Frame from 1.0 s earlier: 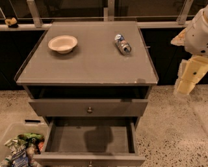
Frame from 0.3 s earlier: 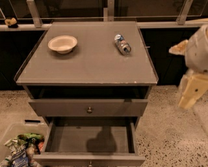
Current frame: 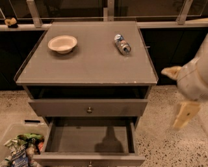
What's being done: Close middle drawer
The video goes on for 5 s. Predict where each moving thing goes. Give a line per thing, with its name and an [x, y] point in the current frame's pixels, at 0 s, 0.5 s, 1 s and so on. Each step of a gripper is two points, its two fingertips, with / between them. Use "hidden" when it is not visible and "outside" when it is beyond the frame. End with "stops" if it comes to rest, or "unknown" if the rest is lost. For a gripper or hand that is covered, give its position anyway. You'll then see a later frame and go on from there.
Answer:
gray drawer with metal knob: [90, 141] [90, 141] [90, 141] [90, 141] [90, 141] [90, 141] [90, 141] [90, 141] [90, 141] [91, 135] [92, 124]
robot gripper: [162, 72]/[175, 128] [152, 106]/[164, 152] [145, 139]/[154, 166] [142, 148]/[150, 166] [139, 153]/[147, 166] outside outside outside [126, 164]/[135, 166] [123, 157]/[131, 166] [118, 145]/[127, 166]

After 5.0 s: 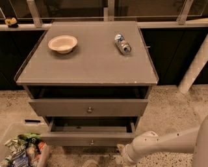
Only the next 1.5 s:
gray drawer with metal knob: [92, 124] [92, 123] [92, 118] [93, 114]
robot gripper: [118, 145]/[127, 166] [118, 143]/[126, 166] [118, 137]/[124, 162] [118, 131]/[123, 157]

